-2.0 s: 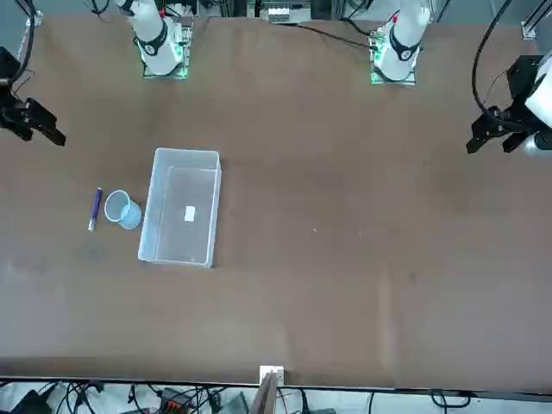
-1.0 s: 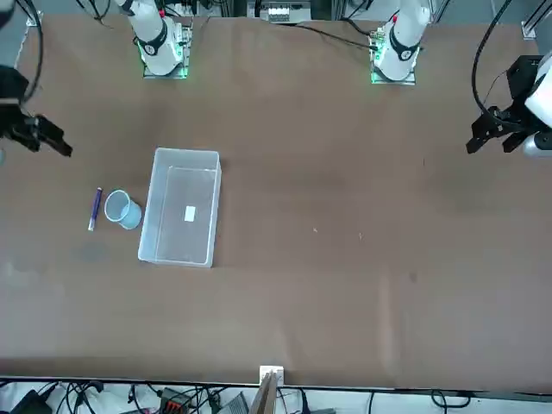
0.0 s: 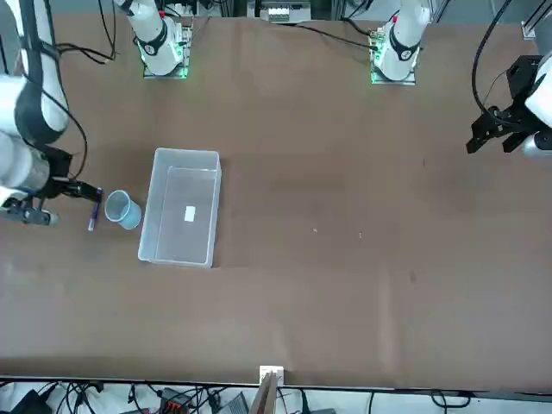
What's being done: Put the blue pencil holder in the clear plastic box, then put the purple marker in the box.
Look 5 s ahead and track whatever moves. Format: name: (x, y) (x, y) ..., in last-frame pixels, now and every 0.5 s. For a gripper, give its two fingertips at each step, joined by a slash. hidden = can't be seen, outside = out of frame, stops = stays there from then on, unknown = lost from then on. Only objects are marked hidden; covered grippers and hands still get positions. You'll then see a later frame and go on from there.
blue pencil holder: (122, 210) (122, 210) (122, 210) (122, 210) (115, 207) (100, 203) (109, 201) (142, 200) (172, 201) (184, 204) (191, 206)
left gripper: (101, 199)/(77, 195) (109, 207)/(89, 204) (116, 208)/(99, 205) (115, 207)/(105, 205) (107, 204)/(99, 203) (91, 200)/(83, 197) (100, 197)/(91, 195) (133, 197)/(125, 195) (164, 198)/(156, 196) (176, 203)/(169, 201) (184, 204)/(177, 203)

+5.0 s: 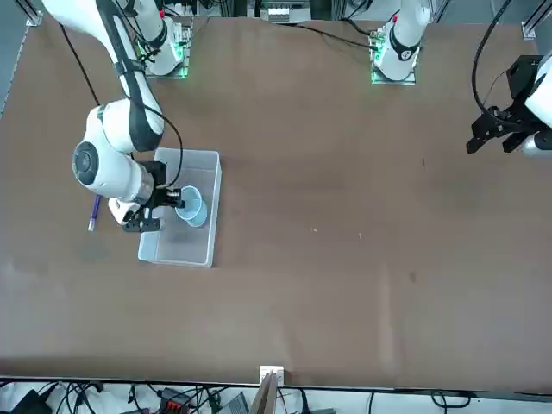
left gripper: (184, 204)/(177, 203) (188, 205)/(181, 204) (190, 207)/(183, 205) (192, 208)/(185, 206) (193, 210)/(186, 208) (197, 210)/(183, 208) (187, 203)/(170, 202) (135, 201)/(115, 200) (91, 209)/(69, 206) (73, 210)/(53, 206) (86, 213)/(68, 210)

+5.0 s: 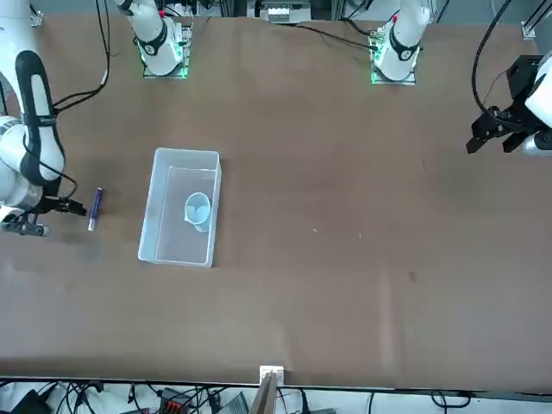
purple marker: (95, 210) (95, 210) (95, 210) (95, 210) (95, 210) (95, 210) (93, 209) (88, 206) (78, 199) (133, 200) (169, 202)
left gripper: (86, 213)/(68, 210) (98, 213)/(82, 210) (101, 212)/(85, 210) (104, 211)/(88, 209) (103, 210)/(90, 209) (101, 210)/(93, 209) (99, 210)/(91, 208) (95, 208)/(86, 205) (85, 200)/(75, 198) (140, 202)/(130, 198) (176, 203)/(167, 200)

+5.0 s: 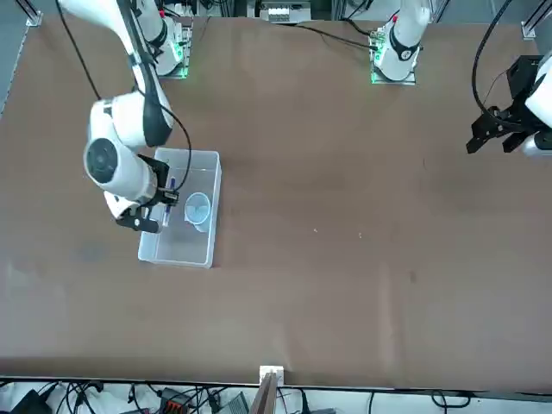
purple marker: (169, 202) (174, 202) (175, 204) (175, 204) (177, 206) stops
left gripper: (176, 203)/(167, 200) (181, 203)/(173, 201) (181, 203)/(173, 202) (181, 204)/(174, 203) (183, 205)/(174, 204) (182, 206)/(172, 204) (175, 203)/(161, 201) (154, 196)/(134, 193) (134, 200)/(110, 194) (91, 170)/(59, 167) (78, 147)/(44, 145)

